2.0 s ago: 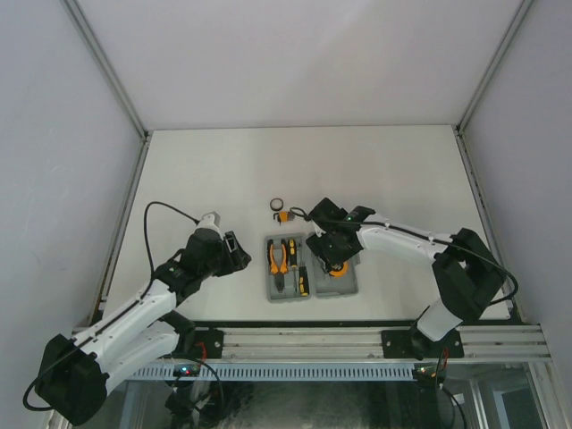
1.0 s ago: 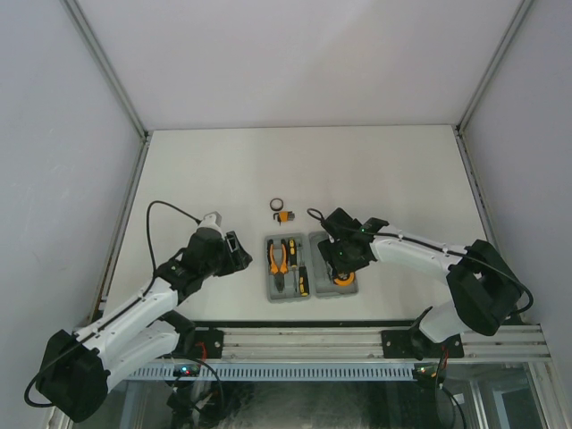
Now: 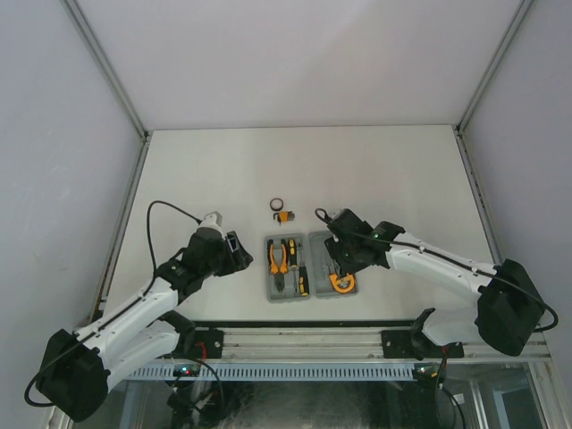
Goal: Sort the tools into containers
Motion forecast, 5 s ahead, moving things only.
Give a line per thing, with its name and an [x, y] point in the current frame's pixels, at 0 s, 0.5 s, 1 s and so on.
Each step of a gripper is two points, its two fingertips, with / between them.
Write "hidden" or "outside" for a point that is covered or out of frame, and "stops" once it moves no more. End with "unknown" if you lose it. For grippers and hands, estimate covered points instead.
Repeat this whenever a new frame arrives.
robot's left gripper: [235, 262]/[250, 257] [236, 262]/[251, 258] [250, 263]/[263, 260] [262, 264]/[268, 263] [267, 263]/[269, 262] stops
robot's right gripper: [338, 273]/[348, 268] [342, 273]/[349, 270] [344, 273]/[350, 271] [344, 273]/[349, 272] [344, 274]/[348, 272] [343, 272]/[351, 269] [327, 277]/[340, 267] [332, 273]/[342, 266] [339, 264]/[348, 260] [340, 272]/[347, 270] [339, 276]/[344, 274]

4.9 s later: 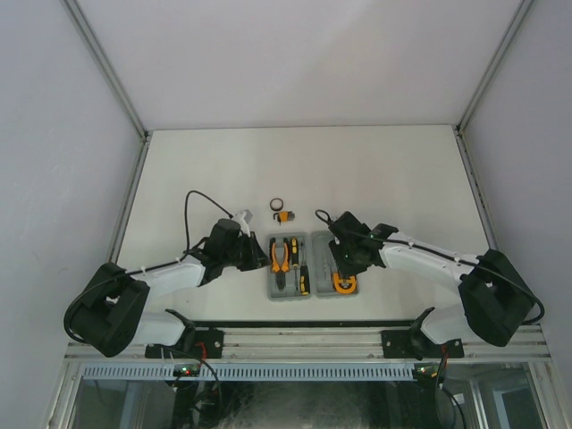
grey tool case: [313, 265] [313, 265] [313, 265] [313, 265] [312, 266] [317, 275] [317, 275] [317, 275] [315, 269] stops
robot's left gripper: [270, 262]/[270, 262] [270, 262]/[270, 262] [270, 262]/[270, 262] [270, 262]/[270, 262] [269, 263]/[269, 263] [270, 269]/[274, 269] [256, 251]/[265, 249] [253, 221]/[266, 218] [247, 213]/[263, 209] [258, 197]/[277, 194] [270, 199]/[291, 199]
robot's right gripper: [340, 276]/[345, 274] [336, 276]/[342, 273] [340, 277]/[346, 275] [340, 287]/[345, 285] [334, 287]/[345, 284] [336, 267]/[351, 263] [340, 293]/[357, 290] [322, 318]/[340, 315] [322, 302]/[340, 300] [314, 295]/[333, 291] [320, 291]/[339, 287]

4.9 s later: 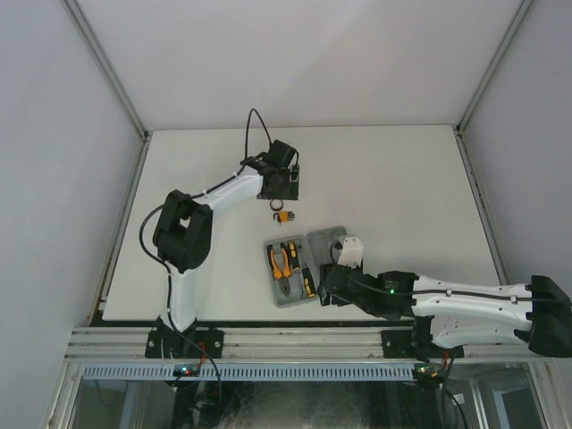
black tape roll: [276, 204] [276, 204] [275, 204] [286, 202] [310, 209] [316, 211] stops
robot's left gripper: [271, 197]/[292, 198] [267, 203]/[287, 205] [270, 205]/[282, 206] [281, 203]/[293, 204] [307, 206]/[321, 209] [304, 206]/[320, 210] [271, 183]/[289, 184] [215, 205]/[235, 202] [202, 216]/[222, 212] [197, 213]/[219, 209] [196, 213]/[217, 209]
robot's right gripper: [319, 290]/[338, 287] [324, 291]/[343, 287] [323, 292]/[342, 289] [326, 290]/[345, 287] [332, 289]/[351, 287] [334, 284]/[354, 283] [340, 257]/[361, 256] [329, 233]/[356, 230] [312, 211]/[338, 207] [303, 199]/[327, 196] [309, 205]/[331, 202]

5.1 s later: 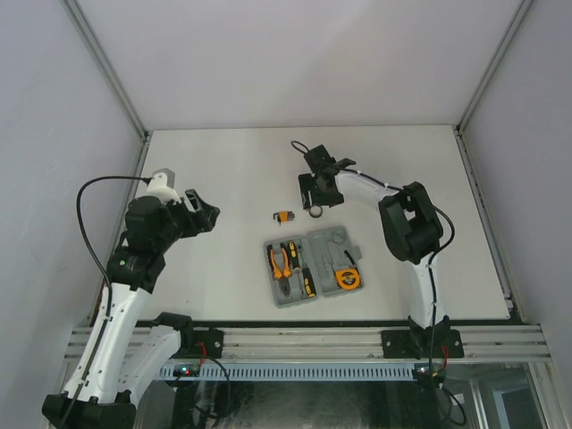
black tape roll: [316, 211] [316, 211] [318, 210] [319, 209] [319, 208] [325, 214] [336, 225] [345, 236] [343, 240] stops
robot's left gripper: [196, 213]/[217, 209] [197, 213]/[217, 209] [197, 213]/[217, 209] [197, 213]/[217, 209] [197, 213]/[217, 209] [198, 214]/[217, 209] [197, 213]/[217, 209] [206, 233]/[224, 226] [240, 256]/[255, 252] [260, 261]/[270, 259] [266, 266]/[271, 266]
robot's right gripper: [310, 208]/[330, 205] [310, 210]/[328, 206] [310, 211]/[327, 207] [310, 212]/[325, 208] [313, 212]/[324, 209] [318, 201]/[329, 198] [333, 220]/[345, 217] [340, 235]/[352, 233] [336, 239]/[348, 237] stops

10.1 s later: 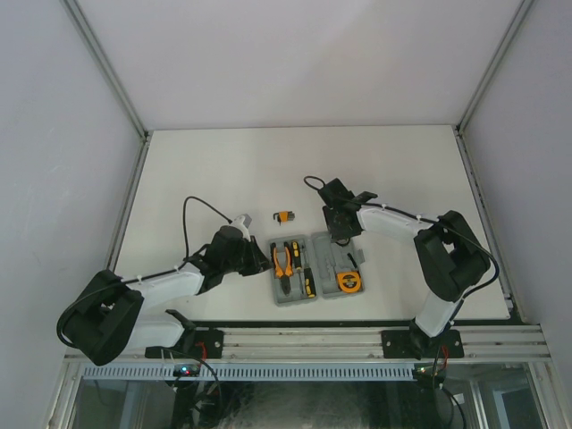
robot's left gripper: [271, 265]/[272, 264] [271, 265]/[271, 264] [271, 265]/[271, 264] [267, 266]/[270, 266] [261, 255]/[267, 254] [254, 232]/[263, 231] [246, 199]/[259, 197] [250, 194]/[265, 192] [265, 201]/[280, 199] [268, 214]/[283, 213] [277, 214]/[291, 213]
robot's right gripper: [338, 237]/[348, 235] [338, 238]/[348, 236] [338, 239]/[347, 237] [335, 241]/[349, 238] [334, 229]/[350, 225] [348, 244]/[368, 241] [361, 240]/[382, 240] [357, 242]/[377, 242] [351, 251]/[370, 250] [347, 256]/[366, 256] [347, 257]/[365, 257]

